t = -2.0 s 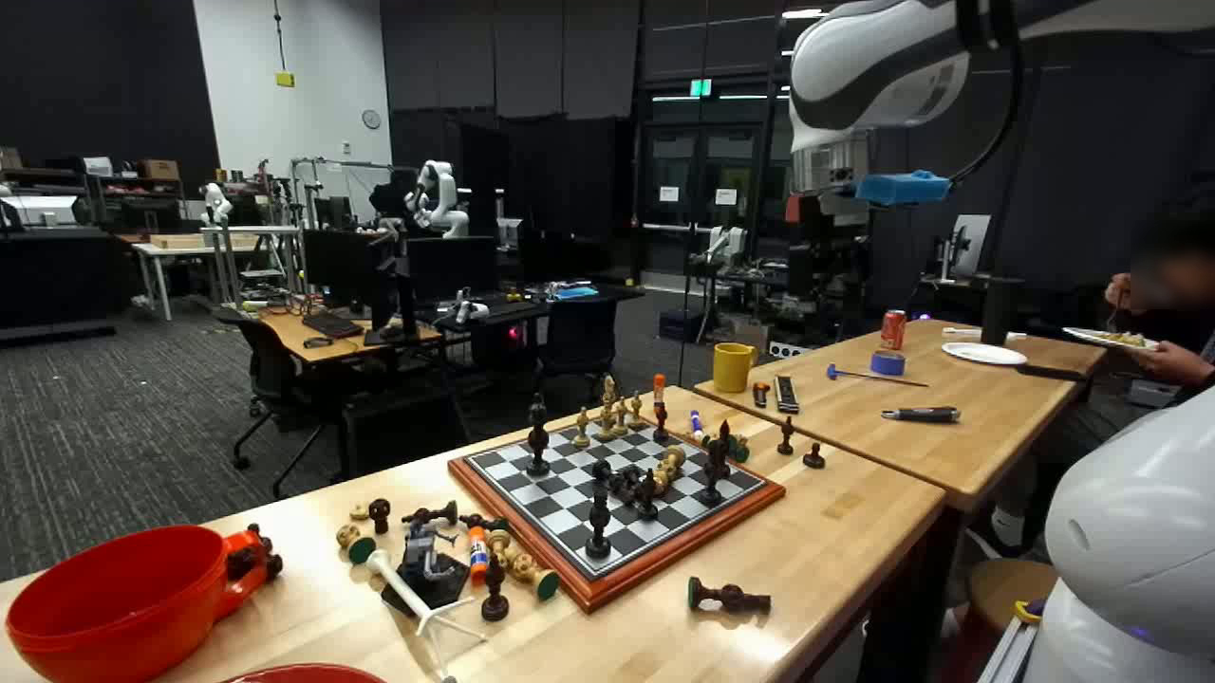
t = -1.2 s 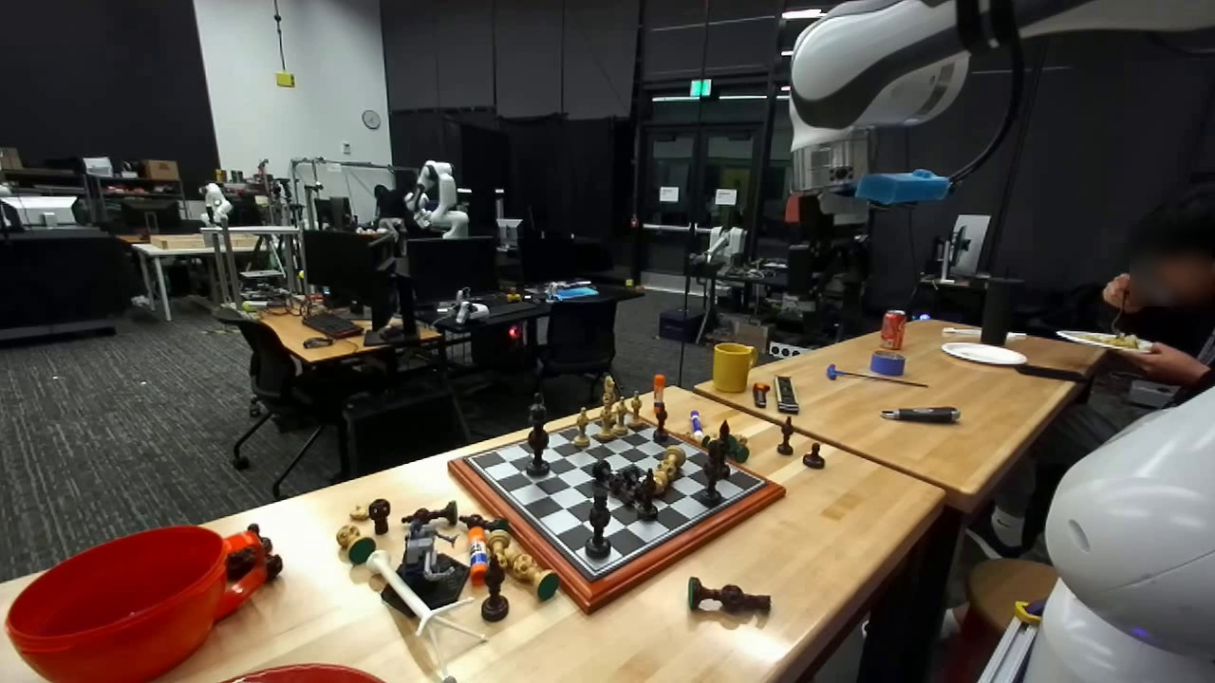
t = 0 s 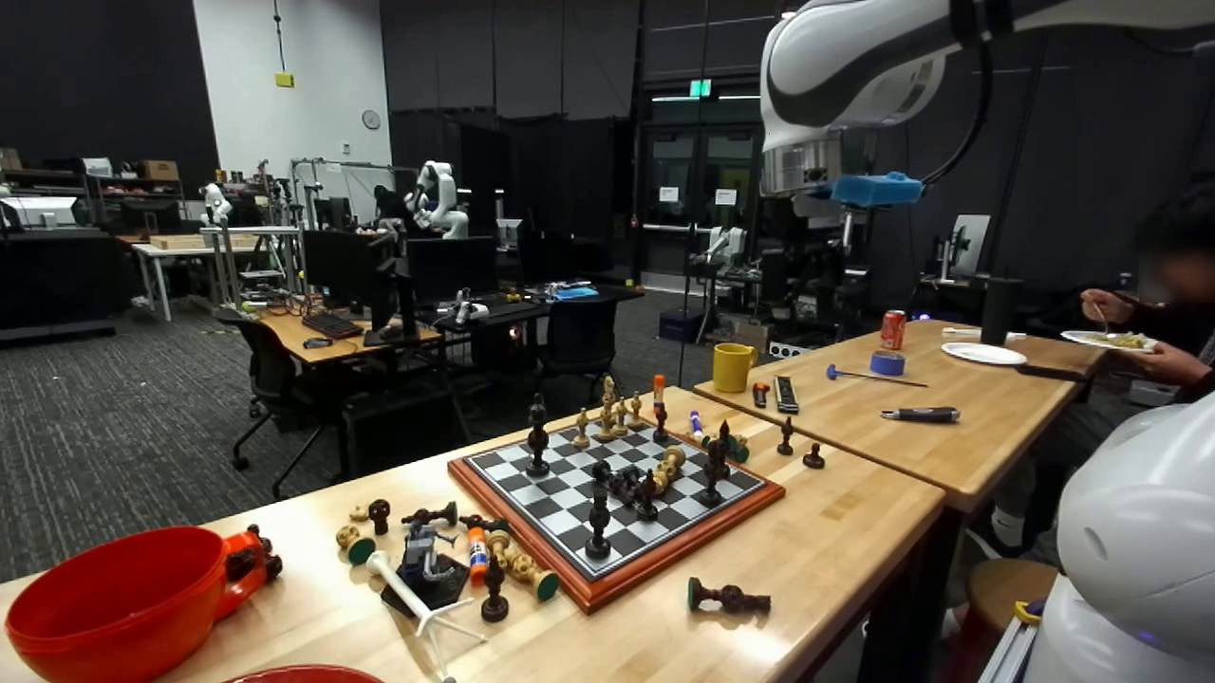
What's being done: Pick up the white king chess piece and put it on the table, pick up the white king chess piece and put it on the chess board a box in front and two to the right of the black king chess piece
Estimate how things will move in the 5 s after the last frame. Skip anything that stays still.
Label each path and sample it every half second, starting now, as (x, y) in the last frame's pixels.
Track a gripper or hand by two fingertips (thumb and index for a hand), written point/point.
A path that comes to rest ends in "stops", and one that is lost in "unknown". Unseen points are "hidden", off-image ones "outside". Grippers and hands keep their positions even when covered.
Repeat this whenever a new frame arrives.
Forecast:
white plate with food: (1112, 341) (1124, 332) (1126, 330) (1115, 334) (1117, 335) (1119, 337) (1108, 341) (1087, 348) (1073, 359) stops
hand on the left: (1099, 304)/(1093, 311) (1103, 288)/(1097, 295) (1107, 275)/(1099, 281) (1109, 286)/(1103, 291) (1106, 291)/(1101, 297) (1103, 296)/(1098, 303) (1101, 294)/(1097, 301) (1098, 292)/(1093, 298) (1084, 309)/(1078, 315) (1073, 315)/(1067, 322) (1073, 311)/(1067, 319)
hand on the right: (1147, 345)/(1128, 355) (1158, 336)/(1136, 345) (1162, 334)/(1139, 343) (1153, 337)/(1132, 347) (1155, 338)/(1133, 348) (1157, 339)/(1135, 349) (1150, 344)/(1130, 352) (1136, 353)/(1118, 359) (1118, 362)/(1101, 370) stops
gripper: (823, 327)/(787, 341) (779, 339)/(741, 356) (761, 341)/(716, 353) (773, 354)/(721, 360) (778, 361)/(724, 362) (777, 360)/(723, 362) (764, 358)/(711, 360) (741, 360)/(688, 362) (734, 364)/(681, 367) (730, 379)/(675, 382) (718, 402)/(661, 404)

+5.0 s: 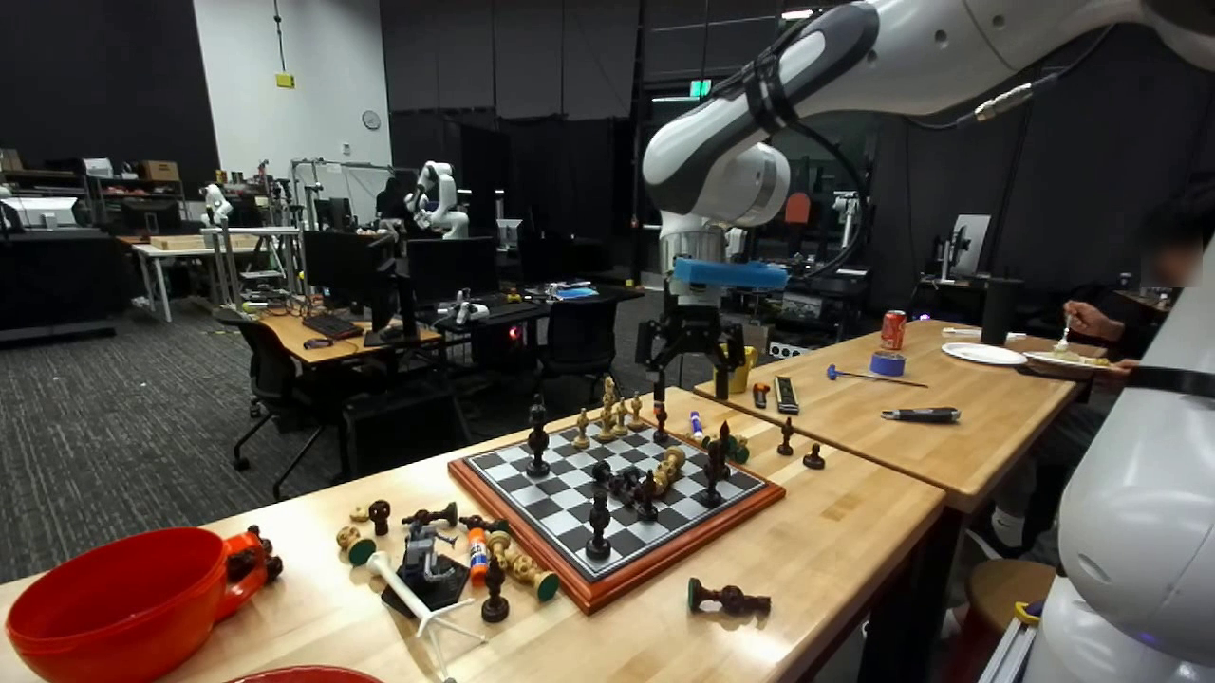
white king chess piece: (663, 474) (663, 474) (663, 474) (663, 474) (663, 474) (663, 474) (663, 474) (662, 474) (655, 472) (680, 435) (705, 397)
white plate with food: (1071, 360) (1071, 360) (1070, 360) (1069, 359) (1069, 359) (1069, 359) (1069, 359) (1070, 358) (1082, 341) (1098, 338) (1113, 334)
hand on the left: (1073, 311)/(1067, 319) (1064, 319)/(1059, 326) (1061, 318)/(1056, 326) (1062, 317)/(1056, 325) (1065, 320)/(1060, 327) (1065, 324)/(1059, 332) (1061, 330)/(1056, 338) (1062, 320)/(1058, 328) (1069, 313)/(1063, 321) (1083, 303)/(1078, 310) (1097, 292)/(1093, 300)
gripper: (718, 402)/(661, 404) (714, 418)/(656, 419) (697, 419)/(639, 418) (685, 414)/(628, 411) (687, 422)/(631, 419) (690, 453)/(634, 448) (688, 467)/(632, 462) (683, 481)/(634, 476) (665, 477)/(644, 475) (660, 470)/(640, 468) (671, 424)/(651, 422)

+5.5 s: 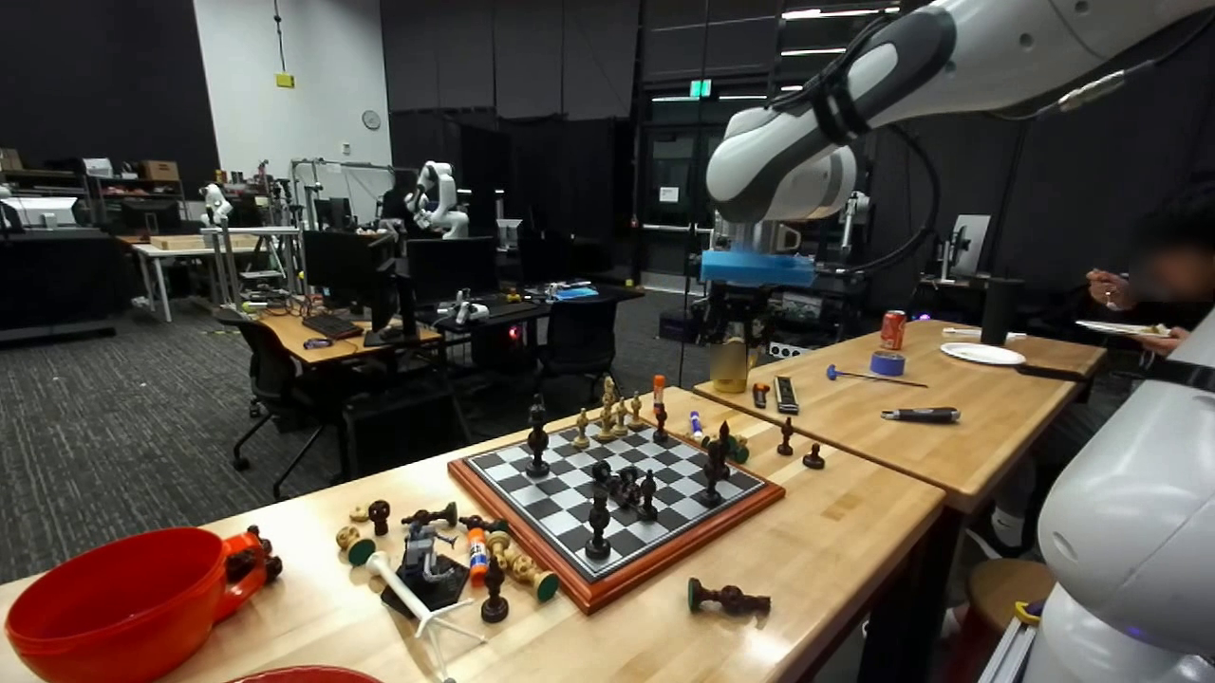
white king chess piece: (729, 362) (776, 402) (806, 457) (817, 492) (814, 502) stops
white plate with food: (1128, 330) (1119, 336) (1112, 338) (1106, 338) stops
hand on the left: (1111, 283)/(1107, 290) (1119, 284)/(1114, 292) (1129, 287)/(1123, 294) (1129, 288)/(1123, 295) (1121, 284)/(1115, 292) (1119, 291)/(1113, 298) (1109, 303)/(1103, 310) (1102, 312)/(1096, 318) (1104, 306)/(1099, 313) (1105, 302)/(1099, 310) (1095, 306)/(1089, 312)
hand on the right: (1164, 332)/(1139, 341) (1155, 338)/(1132, 347) (1149, 340)/(1126, 349) (1146, 341)/(1123, 349) (1145, 341)/(1122, 349) outside outside (1141, 343)/(1118, 351) stops
gripper: (737, 372)/(716, 370) (802, 395)/(780, 392) (822, 475)/(799, 470) (826, 503)/(803, 497) (823, 514)/(801, 508) (826, 511)/(804, 506) (842, 511)/(794, 500) (827, 482)/(768, 469) (816, 449)/(760, 433) (822, 444)/(767, 427) (826, 444)/(771, 427)

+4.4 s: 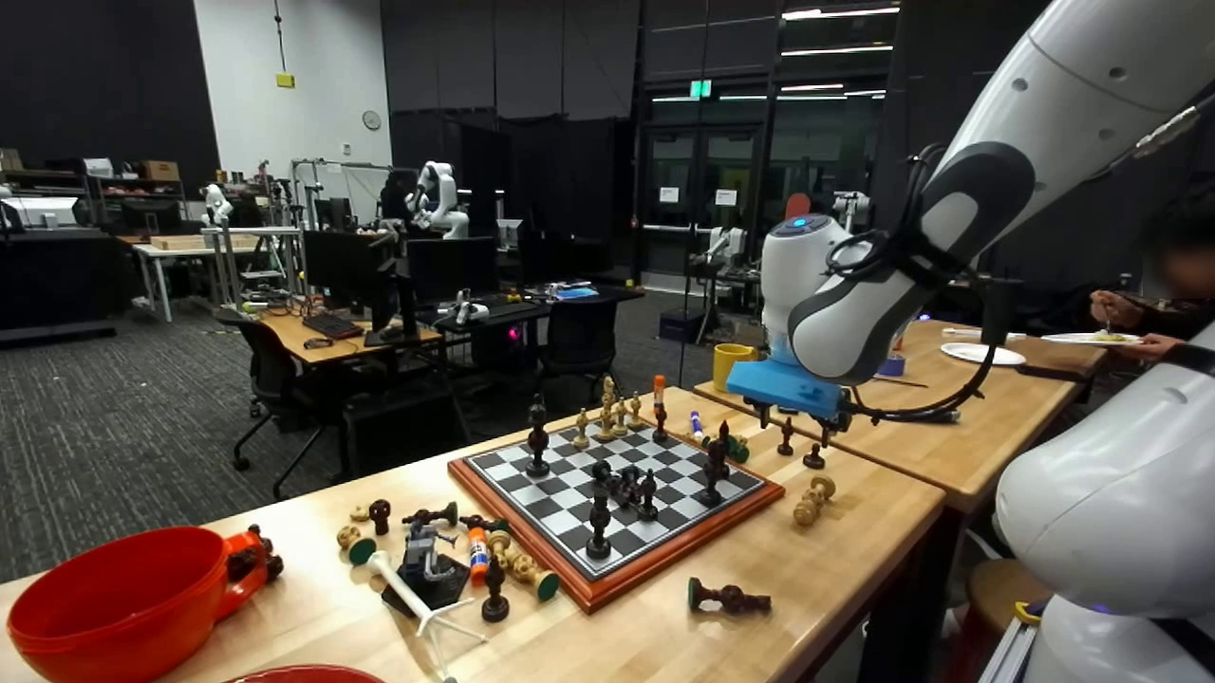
hand on the left: (1107, 302)/(1101, 309) (1097, 305)/(1091, 312) (1087, 309)/(1082, 315) (1086, 312)/(1080, 318) (1086, 316)/(1080, 321) (1088, 317)/(1082, 323) (1113, 290)/(1108, 297) (1128, 290)/(1122, 298) (1136, 291)/(1130, 298) (1131, 284)/(1125, 292) (1127, 283)/(1121, 291)
gripper: (821, 444)/(766, 427) (823, 444)/(768, 427) (836, 450)/(780, 435) (820, 456)/(766, 438) (818, 476)/(765, 456) (817, 493)/(765, 472) stops

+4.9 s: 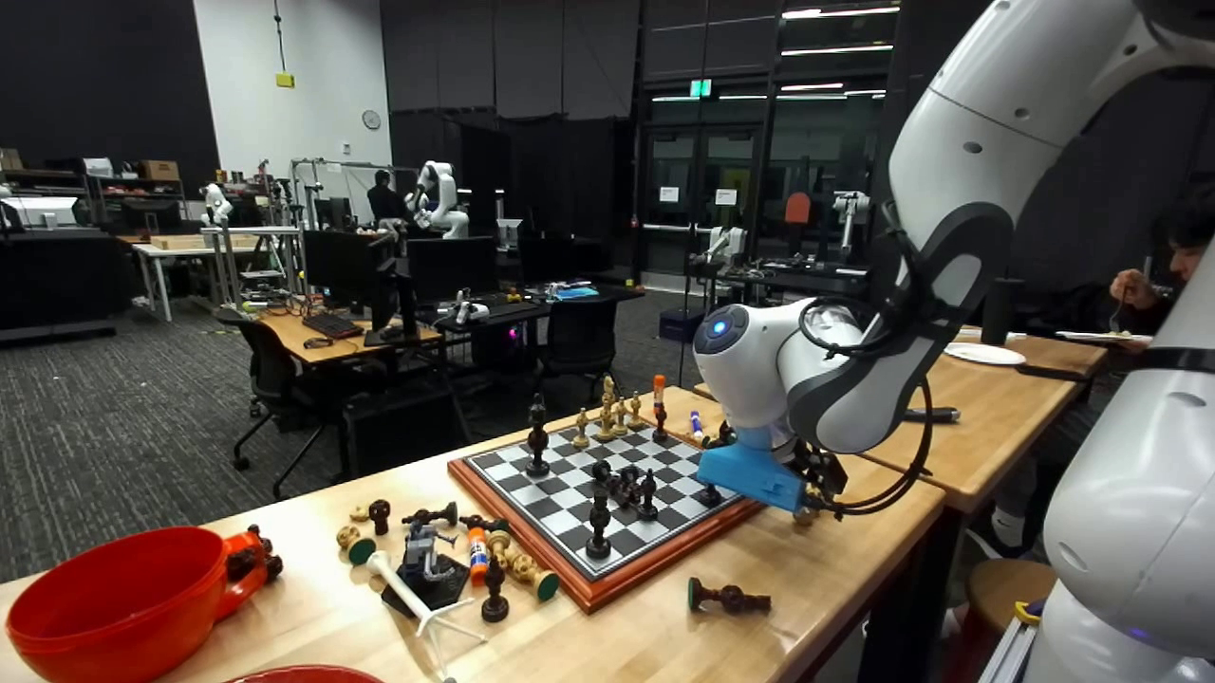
white king chess piece: (814, 503) (814, 503) (814, 503) (813, 503) (811, 499) (801, 478) (770, 421) (720, 368) (663, 391) (631, 404) (622, 383)
white plate with food: (1109, 336) (1114, 333) (1135, 319) (1123, 324) (1114, 328) (1112, 326) (1113, 326) (1128, 321) (1126, 322) (1119, 321) (1115, 319)
hand on the left: (1128, 283)/(1122, 290) (1121, 284)/(1116, 292) (1112, 275)/(1107, 283) (1109, 282)/(1103, 289) (1110, 289)/(1104, 296) (1115, 296)/(1109, 304) (1099, 297)/(1093, 304) (1100, 288)/(1094, 295) (1109, 281)/(1104, 288) (1126, 285)/(1121, 293) (1128, 293)/(1122, 301)
gripper: (825, 496)/(771, 478) (835, 500)/(781, 481) (829, 503)/(775, 484) (823, 508)/(789, 496) (819, 510)/(799, 503) (813, 491)/(793, 485) (777, 437)/(755, 433) (725, 383)/(702, 379) (657, 407)/(634, 404) (642, 408)/(620, 406) (638, 391)/(616, 390)

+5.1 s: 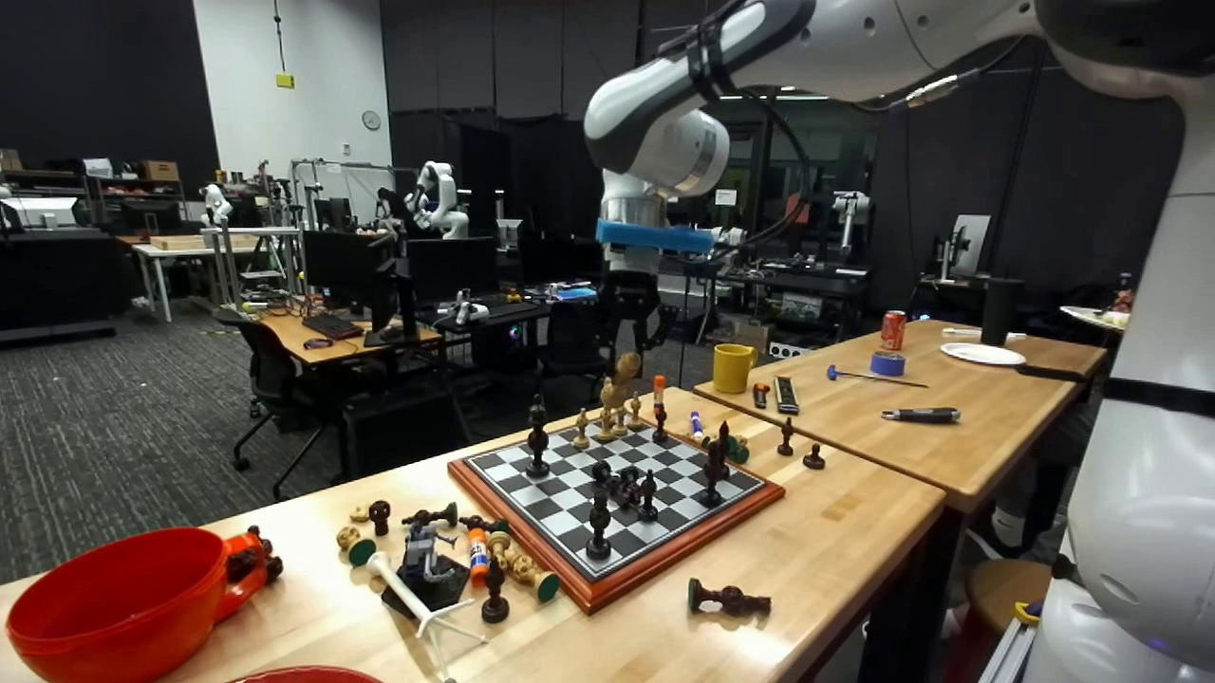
white king chess piece: (621, 379) (583, 355) (566, 353) (565, 358) (569, 363) (567, 373) (563, 394) (571, 407) (577, 419) (577, 431) (578, 436)
white plate with food: (1114, 319) hidden hidden hidden hidden (1127, 321) (1139, 317) (1143, 317) (1138, 321) (1116, 334) (1111, 330)
hand on the right: outside outside outside outside outside (1163, 332)/(1145, 339) (1170, 324)/(1140, 334) (1176, 323)/(1146, 333) (1174, 325)/(1145, 335) (1150, 336)/(1123, 343) (1147, 334)/(1117, 338)
gripper: (635, 381)/(612, 380) (598, 351)/(575, 350) (572, 353)/(551, 352) (580, 352)/(559, 353) (581, 357)/(560, 358) (578, 369)/(558, 370) (574, 391)/(554, 392) (578, 401)/(558, 403) (589, 413)/(569, 416) (589, 425)/(569, 428) (588, 433)/(568, 436)

